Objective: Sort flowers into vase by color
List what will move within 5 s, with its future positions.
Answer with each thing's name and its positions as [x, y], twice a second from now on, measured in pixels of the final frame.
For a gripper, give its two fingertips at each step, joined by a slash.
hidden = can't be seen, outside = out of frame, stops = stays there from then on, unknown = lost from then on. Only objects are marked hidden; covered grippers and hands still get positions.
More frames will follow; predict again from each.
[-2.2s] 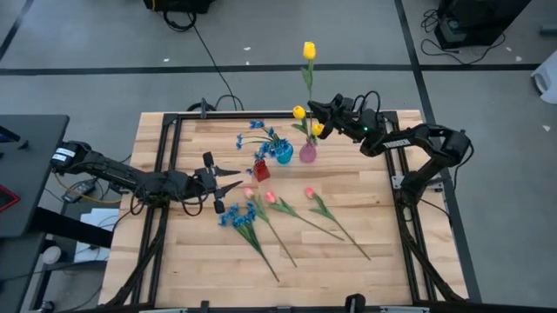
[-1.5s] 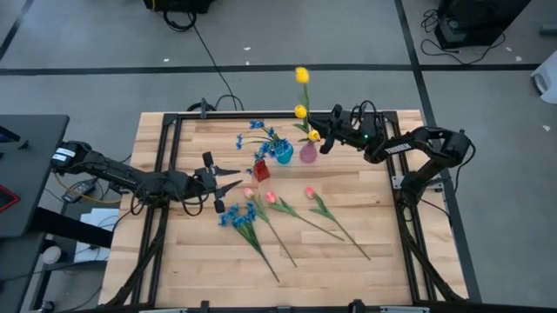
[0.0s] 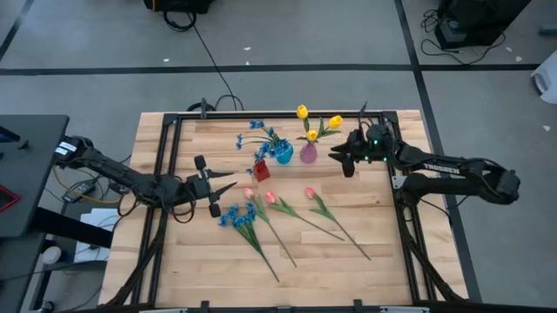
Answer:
robot's right gripper: [328, 155]/[330, 150] [324, 182]/[326, 176] [323, 201]/[325, 196] [315, 211]/[317, 206] [315, 218]/[317, 212] [318, 218]/[320, 212] [317, 222]/[322, 211] [317, 221]/[322, 211] [314, 229]/[318, 219] stops

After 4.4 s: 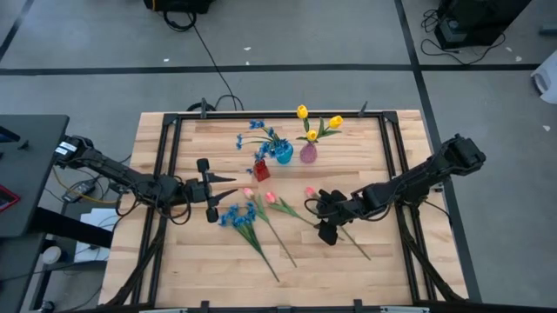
pink tulip: [332, 218] [332, 218] [332, 218] [332, 218] [332, 218] [332, 218] [334, 217] [318, 205] [296, 195] [276, 192] [269, 192]
robot's left gripper: [236, 180]/[238, 189] [236, 180]/[238, 189] [236, 180]/[238, 189] [236, 180]/[238, 189] [235, 174]/[238, 183] [235, 174]/[238, 183] [236, 174]/[238, 184] [238, 181]/[239, 191] [248, 189]/[249, 198] [265, 190]/[266, 199] [271, 188]/[272, 197]
robot's right gripper: [314, 228]/[318, 218] [315, 227]/[319, 218] [315, 227]/[319, 218] [313, 228]/[316, 219] [322, 229]/[326, 221] [328, 217]/[332, 210] [330, 215]/[333, 211] [320, 204]/[320, 204] [281, 194]/[281, 193] [268, 187]/[268, 186] [266, 189]/[267, 188]

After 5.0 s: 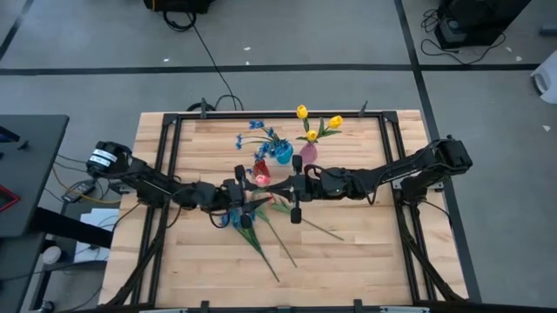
pink tulip: [269, 192] [265, 193] [260, 187] [237, 170] [216, 154] [214, 149] [224, 149] [233, 151] [240, 153] stops
robot's left gripper: [271, 188]/[272, 197] [271, 184]/[273, 192] [268, 182]/[268, 183] [245, 168]/[245, 169] [225, 152]/[226, 153] [219, 142]/[219, 143] [234, 150]/[234, 151] [242, 149]/[243, 149] [249, 154]/[250, 155] [250, 159]/[251, 160] [249, 159]/[250, 161]
robot's right gripper: [266, 189]/[267, 188] [266, 191]/[266, 190] [274, 189]/[275, 180] [297, 194]/[297, 184] [309, 193]/[310, 183] stops

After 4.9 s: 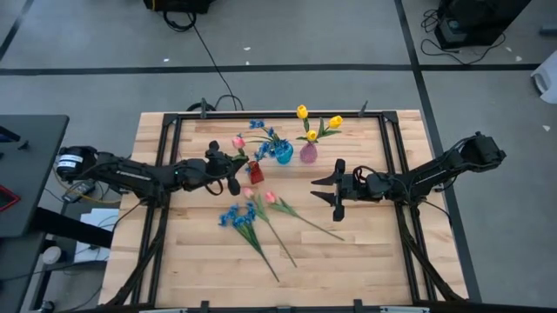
pink tulip: [243, 154] [242, 159] [241, 164] [241, 167] stops
pink tulip: [297, 215] [297, 215] [297, 215] [297, 214] [299, 214] [301, 210] [301, 213] [300, 215] [294, 213] [277, 208] [263, 204]
robot's left gripper: [248, 159]/[249, 160] [247, 159]/[251, 166] [236, 157]/[240, 165] [229, 170]/[234, 179] [227, 185]/[230, 194] [227, 186]/[230, 195] [227, 186]/[230, 196] [227, 186]/[230, 196] [227, 188]/[230, 197] [234, 198]/[235, 208] [244, 194]/[247, 204]
robot's right gripper: [310, 192]/[311, 182] [310, 192]/[311, 183] [297, 204]/[298, 195] [291, 217]/[293, 209] [295, 222]/[297, 215] [296, 215]/[298, 210] [304, 216]/[306, 211] [300, 219]/[302, 214] [304, 220]/[305, 219] [286, 216]/[286, 216] [272, 210]/[272, 210]

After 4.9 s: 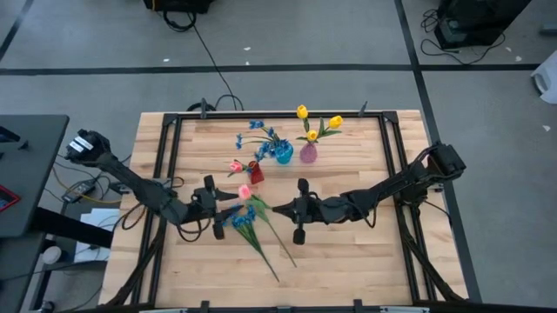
pink tulip: [263, 204] [262, 204] [261, 204] [261, 203] [259, 203] [251, 202] [241, 196] [240, 191] [247, 180] [252, 168] [252, 170]
robot's left gripper: [242, 195]/[244, 205] [256, 198]/[257, 208] [267, 201]/[268, 211] [269, 202]/[270, 208] [270, 205]/[270, 206] [268, 211]/[268, 212] [248, 190]/[248, 191] [247, 184]/[247, 185] [250, 178]/[250, 179] [255, 168]/[255, 169] [250, 158]/[253, 164]
robot's right gripper: [273, 209]/[273, 209] [271, 209]/[271, 208] [271, 208]/[271, 208] [271, 209]/[271, 209] [271, 213]/[271, 209] [283, 211]/[285, 201] [286, 212]/[288, 204] [280, 210]/[283, 201] [280, 211]/[283, 202] [280, 212]/[283, 203] [280, 220]/[282, 211]

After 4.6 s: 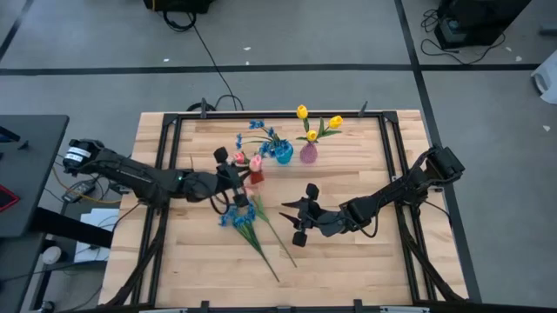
pink tulip: [253, 166] [251, 171] [249, 175] [244, 176] [239, 174] stops
pale pink tulip: [267, 222] [267, 222] [267, 222] [267, 222] [267, 222] [268, 221] [272, 218] [277, 214] [285, 213] stops
robot's left gripper: [255, 166]/[255, 167] [249, 158]/[254, 166] [248, 171]/[251, 180] [235, 183]/[238, 195] [234, 214]/[234, 226] [232, 215]/[232, 226] [232, 213]/[233, 224] [232, 212]/[233, 223] [239, 218]/[240, 229] stops
robot's right gripper: [280, 213]/[282, 205] [280, 220]/[282, 211] [280, 218]/[282, 210] [279, 223]/[281, 215] [269, 228]/[271, 220] [270, 226]/[272, 219] [279, 224]/[279, 224] [283, 217]/[283, 217] [286, 209]/[286, 209] [284, 215]/[286, 209] [284, 217]/[287, 211]

